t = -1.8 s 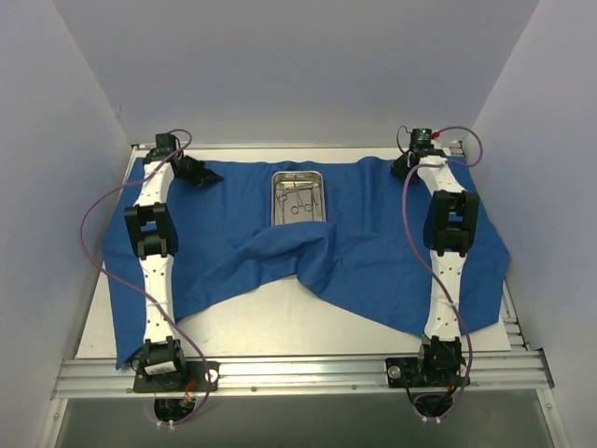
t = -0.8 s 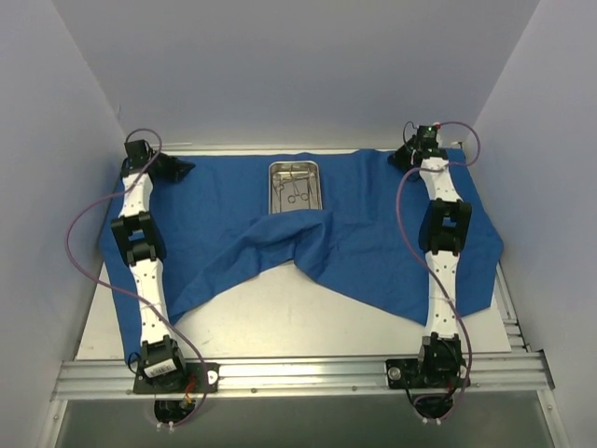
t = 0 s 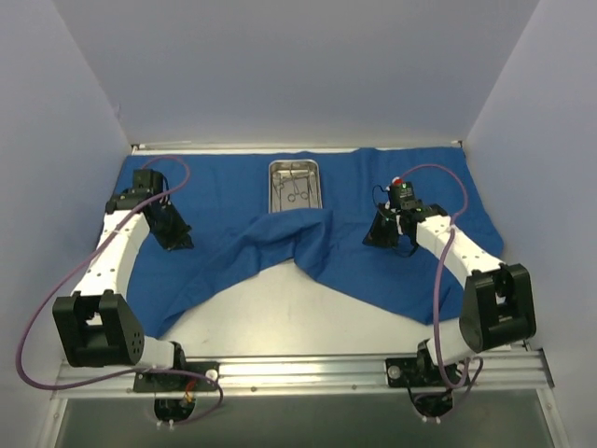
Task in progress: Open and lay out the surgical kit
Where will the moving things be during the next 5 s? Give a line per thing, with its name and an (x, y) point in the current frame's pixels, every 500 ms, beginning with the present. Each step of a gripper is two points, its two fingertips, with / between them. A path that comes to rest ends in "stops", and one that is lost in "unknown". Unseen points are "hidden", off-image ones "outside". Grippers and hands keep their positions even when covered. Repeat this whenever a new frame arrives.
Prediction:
blue surgical drape: (304, 231) (304, 231) (304, 231) (304, 231) (304, 231) (303, 232) (301, 240) (301, 243) (301, 246) stops
left gripper: (194, 245)/(190, 248) (182, 260)/(178, 263) (170, 276)/(166, 278) (177, 283)/(174, 285) (181, 288)/(178, 291) (175, 286)/(172, 289) (169, 281)/(167, 284) (186, 263)/(184, 266) (187, 264)/(184, 267) (184, 269)/(182, 272) (179, 271)/(176, 274)
right gripper: (362, 242)/(366, 245) (366, 256)/(369, 258) (373, 274)/(377, 276) (367, 242)/(371, 244) (336, 250)/(339, 253) (334, 267)/(338, 270) (372, 288)/(375, 291) (418, 257)/(422, 261) (448, 274)/(452, 277) (461, 281)/(464, 284) (483, 273)/(487, 276)

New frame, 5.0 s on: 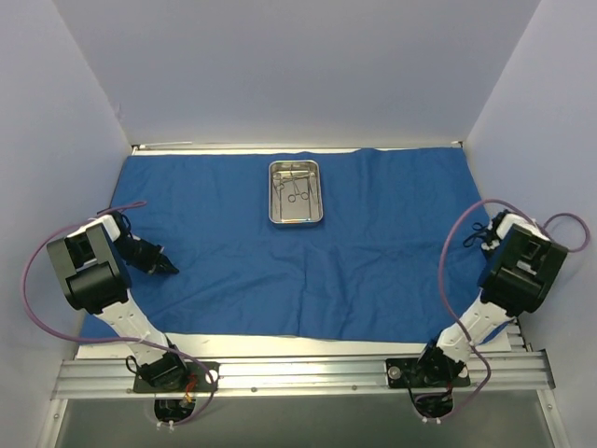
blue surgical drape: (301, 249) (301, 249) (301, 249) (301, 249) (301, 249) (300, 252) (299, 259) (298, 263) (298, 263) (298, 261) (299, 251)
steel instrument tray: (295, 192) (295, 192) (295, 192) (295, 192) (295, 192) (294, 192) (293, 192) (293, 192) (293, 192) (293, 190) (295, 176)
steel tweezers: (281, 201) (281, 201) (281, 201) (281, 201) (281, 201) (280, 201) (278, 201) (278, 201) (278, 201) (279, 198) (281, 184)
left gripper: (179, 271)/(176, 273) (178, 272)/(176, 275) (181, 274)/(179, 278) (192, 263)/(189, 266) (198, 263)/(195, 266) (196, 270)/(194, 274) (185, 266)/(182, 269) (181, 243)/(178, 246) (197, 231)/(194, 233) (199, 223)/(196, 225) (202, 210)/(199, 212)
right gripper: (485, 275)/(489, 278) (463, 250)/(467, 253) (472, 281)/(476, 284) (447, 227)/(451, 229) (379, 235)/(383, 238) (338, 261)/(341, 263) (332, 253)/(335, 256) (345, 221)/(349, 224) (365, 206)/(368, 209) (373, 206)/(376, 209) (373, 191)/(376, 194)

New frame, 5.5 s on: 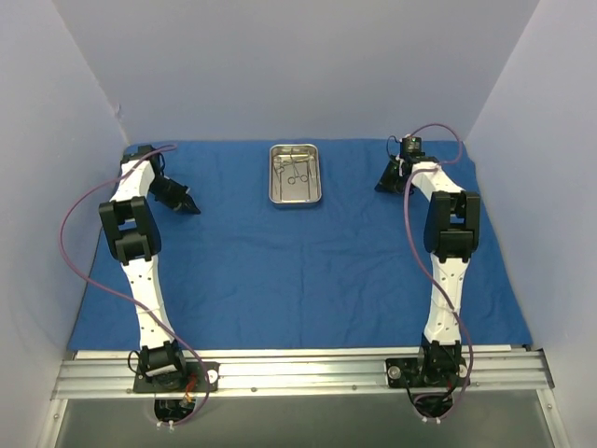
steel instrument tray: (295, 175) (295, 175) (295, 175) (295, 175) (295, 175) (295, 175) (295, 175) (296, 174) (301, 173) (317, 183) (357, 211)
steel tweezers: (281, 183) (281, 183) (281, 183) (281, 183) (281, 183) (281, 183) (281, 183) (281, 182) (285, 179) (302, 190) (341, 222)
left gripper: (201, 211)/(198, 214) (193, 215)/(190, 218) (200, 245)/(196, 248) (220, 302)/(216, 305) (217, 312)/(214, 314) (218, 249)/(209, 257) (230, 234)/(223, 239) (235, 232)/(229, 235) (234, 235)/(229, 238) (232, 235)/(227, 238) (231, 243)/(226, 246)
right gripper: (374, 189)/(377, 191) (373, 194)/(376, 197) (339, 231)/(343, 233) (333, 276)/(337, 278) (336, 279)/(339, 281) (357, 242)/(379, 246) (326, 201)/(347, 205) (314, 184)/(326, 188) (319, 186)/(324, 187) (337, 195)/(342, 196) (381, 229)/(386, 230)

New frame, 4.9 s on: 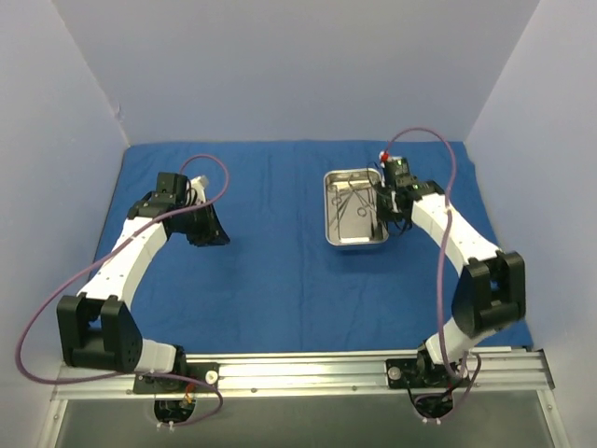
steel instrument tray: (355, 207) (367, 233) (376, 235) stops
steel tweezers: (339, 217) (353, 245) (362, 247) (363, 248) (363, 248) (363, 248) (362, 248) (363, 248) (367, 245) (323, 220) (286, 210)
left gripper: (230, 241)/(226, 245) (233, 254)/(230, 258) (234, 260)/(230, 263) (238, 260)/(234, 264) (240, 252)/(237, 256) (242, 246)/(238, 250) (242, 248)/(238, 251) (242, 249)/(238, 252) (244, 248)/(240, 251) (260, 231)/(257, 233) (271, 215)/(269, 219)
right gripper: (380, 226)/(384, 227) (392, 249)/(397, 249) (394, 248)/(401, 248) (382, 225)/(398, 228) (370, 230)/(385, 233) (361, 242)/(373, 243) (358, 242)/(368, 243) (359, 241)/(365, 241) (365, 231)/(368, 232) (319, 204)/(321, 207) (281, 195)/(282, 198)

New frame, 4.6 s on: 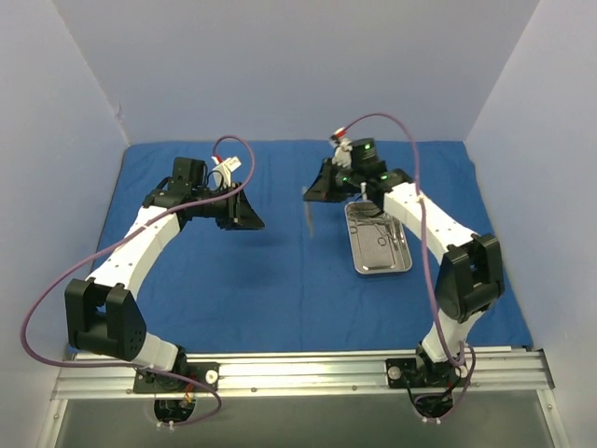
steel tweezers: (308, 212) (279, 210) (276, 209) (274, 208) (274, 215) (274, 227) (273, 233) (272, 217) (277, 214) (282, 215) (281, 219)
left gripper: (265, 225)/(262, 228) (273, 212)/(271, 216) (276, 213)/(274, 216) (279, 211)/(278, 214) (280, 218)/(279, 221) (279, 231)/(278, 234) (277, 237)/(276, 240) (277, 222)/(276, 225) (283, 219)/(282, 222) (286, 220)/(285, 223) (286, 224)/(284, 227)
right gripper: (303, 196)/(304, 200) (273, 194)/(274, 198) (270, 193)/(271, 197) (267, 192)/(268, 195) (274, 196)/(280, 201) (288, 205)/(302, 212) (288, 200)/(301, 204) (280, 212)/(288, 216) (277, 195)/(282, 200) (275, 198)/(277, 202) (272, 207)/(273, 210)

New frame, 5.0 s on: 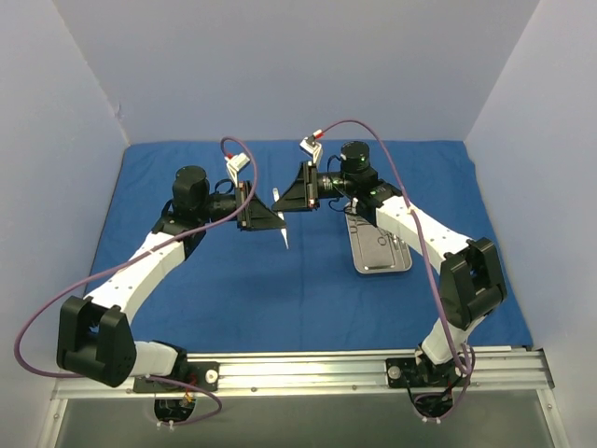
steel tweezers: (281, 218) (302, 252) (301, 312) (296, 324) (291, 327) (286, 329) (276, 305) (239, 242) (236, 227) (233, 224) (236, 228)
left gripper: (286, 224)/(285, 227) (263, 234)/(261, 238) (243, 276)/(240, 280) (250, 296)/(247, 300) (259, 304)/(256, 308) (268, 312)/(266, 315) (259, 294)/(257, 297) (231, 241)/(231, 245) (238, 225)/(237, 229) stops
right gripper: (271, 206)/(273, 210) (291, 248)/(293, 252) (288, 311)/(290, 314) (281, 324)/(285, 327) (275, 326)/(278, 329) (268, 328)/(272, 330) (269, 301)/(274, 303) (265, 212)/(285, 229) (246, 206)/(263, 225) (241, 212)/(257, 231) (239, 207)/(254, 229)

